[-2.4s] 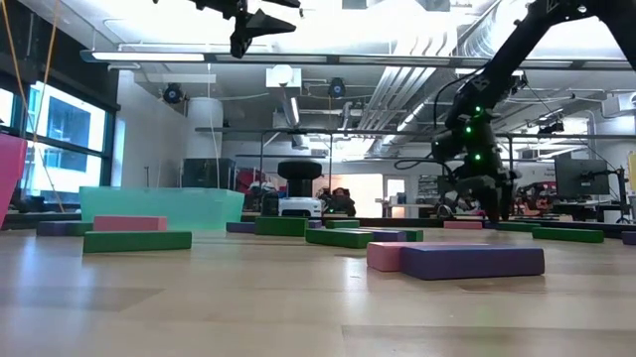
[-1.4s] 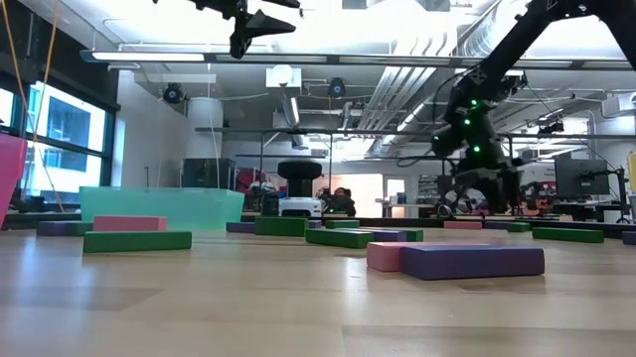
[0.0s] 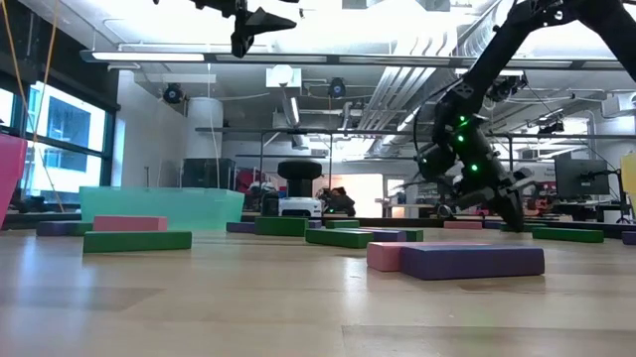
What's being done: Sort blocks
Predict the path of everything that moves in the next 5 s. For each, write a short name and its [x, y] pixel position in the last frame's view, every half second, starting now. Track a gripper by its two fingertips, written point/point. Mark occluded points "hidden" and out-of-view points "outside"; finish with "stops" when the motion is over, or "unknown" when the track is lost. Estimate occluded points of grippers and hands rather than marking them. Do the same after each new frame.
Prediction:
green block: [523, 227] [523, 227] [519, 227] [511, 227] [508, 227] [508, 227] [505, 226] [492, 227] stops
robot's right gripper: [517, 232]/[517, 232] [517, 218]/[517, 218] [512, 223]/[512, 223] [470, 212]/[470, 212] [487, 211]/[488, 209] [502, 230]/[499, 226] [491, 219]/[491, 219] [462, 169]/[463, 169] [486, 223]/[497, 219] [483, 231]/[491, 229] [485, 218]/[489, 218]

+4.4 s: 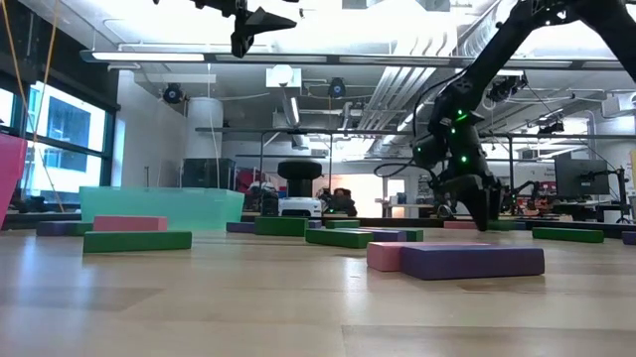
green block: [496, 226] [495, 228] [497, 229] [497, 229] [497, 229] [497, 229] [496, 227] [491, 218] [486, 208] hidden hidden
robot's left gripper: [295, 23]/[297, 1] [295, 23]/[297, 1] [295, 23]/[297, 1] [295, 23]/[297, 1] [295, 23]/[297, 1] [295, 23]/[297, 2] [296, 22]/[297, 3] [296, 21]/[297, 1] [295, 23]/[296, 3] [303, 2]/outside outside
robot's right gripper: [483, 231]/[493, 228] [489, 227]/[493, 225] [502, 198]/[490, 203] [501, 223]/[480, 220] [503, 221]/[479, 220] [472, 194]/[491, 194] [477, 232]/[509, 233] [486, 239]/[506, 239] [494, 228]/[501, 228] [380, 42]/[382, 50] outside

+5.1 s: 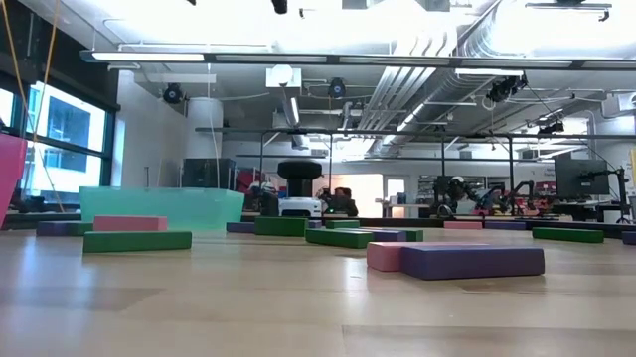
robot's left gripper: outside outside outside outside outside outside [192, 16]/outside [474, 13]/outside outside outside [468, 7]/outside
robot's right gripper: outside outside outside outside/[338, 4] outside/[384, 17] outside outside outside [586, 75]/[595, 79] [612, 180]/[612, 176] [627, 210]/[624, 206]

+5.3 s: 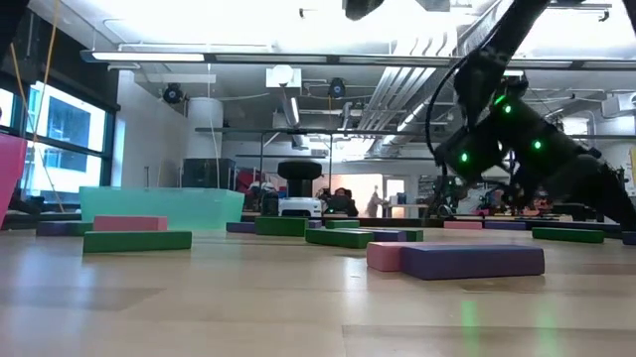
green block: [567, 235] [581, 236] [589, 236] stops
robot's left gripper: outside outside outside outside outside outside outside outside outside [260, 55]/[264, 49] [188, 154]/[194, 153]
robot's right gripper: outside outside outside [449, 5]/[450, 16] outside outside outside outside outside outside outside

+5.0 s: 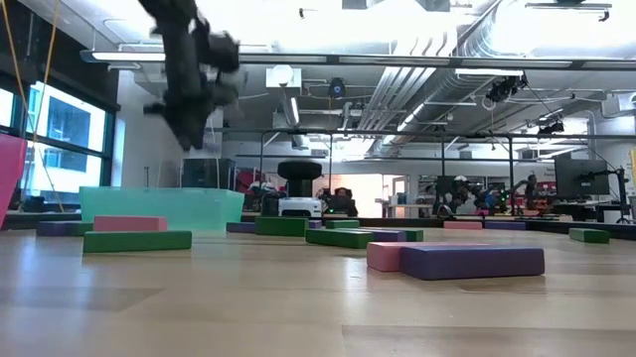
green block: [137, 241] [137, 241] [137, 241] [137, 241] [137, 241] [137, 241] [131, 241] [66, 18] hidden hidden hidden
robot's left gripper: [188, 154]/[194, 153] [176, 194]/[186, 193] [196, 120]/[206, 109] [184, 38]/[189, 16] [161, 103]/[170, 84] [155, 208]/[161, 210] [153, 244]/[154, 247] [75, 25]/[65, 9] outside outside outside
robot's right gripper: outside outside outside outside outside outside outside outside outside outside/[363, 14] [417, 178]/[384, 202]

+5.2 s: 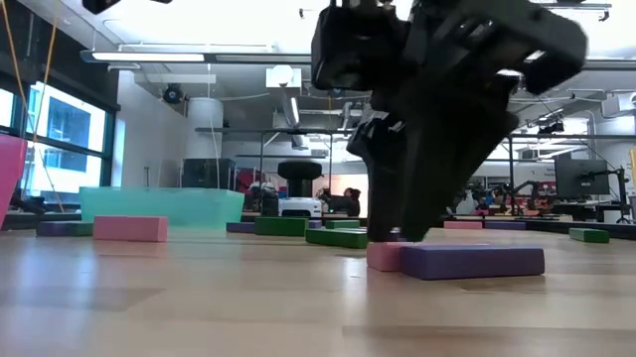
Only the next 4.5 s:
pink block: [427, 256] [417, 227] [397, 157] hidden hidden hidden hidden hidden hidden hidden
purple block: [59, 229] [59, 229] [59, 229] [59, 229] [59, 229] [59, 229] [59, 229] [77, 218] [122, 191] [167, 164]
robot's left gripper: [172, 0]/outside [175, 7]/outside [173, 9]/outside [183, 10]/outside outside outside [163, 121]/[178, 106] [58, 184]/[70, 188] [68, 230]/[86, 234] [131, 203]/[135, 203]
robot's right gripper: [402, 225]/[376, 231] [375, 257]/[375, 254] [361, 154]/[363, 155] outside outside outside outside/[483, 1] outside/[463, 16] outside/[461, 14] outside/[460, 12]

